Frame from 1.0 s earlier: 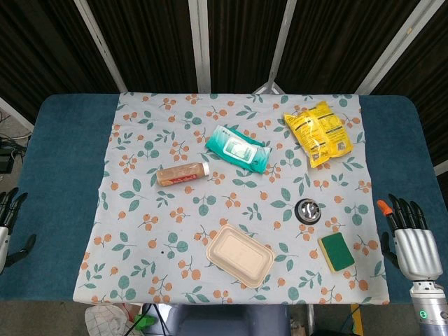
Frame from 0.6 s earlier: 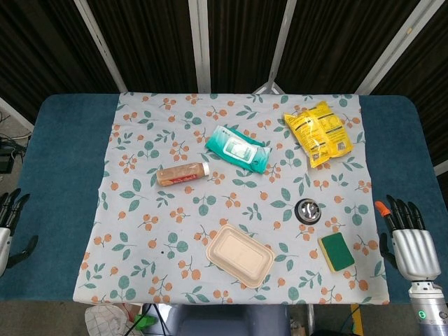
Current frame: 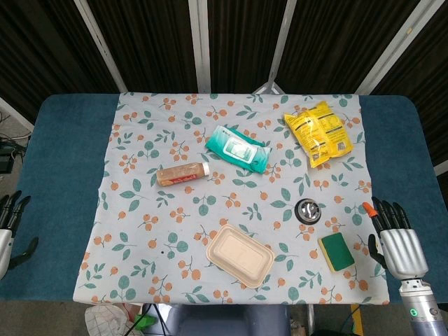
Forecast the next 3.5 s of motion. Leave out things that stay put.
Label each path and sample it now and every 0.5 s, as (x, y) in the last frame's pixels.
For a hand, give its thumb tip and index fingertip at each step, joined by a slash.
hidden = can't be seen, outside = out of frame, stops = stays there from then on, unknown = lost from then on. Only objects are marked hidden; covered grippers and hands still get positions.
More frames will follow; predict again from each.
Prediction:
right robot hand: (372, 235)/(365, 204) (343, 218)/(330, 189) (318, 212)/(302, 187) (304, 211)/(290, 189) (300, 211)/(288, 191) (302, 209)/(288, 187) (331, 213)/(315, 183) (367, 225)/(354, 190)

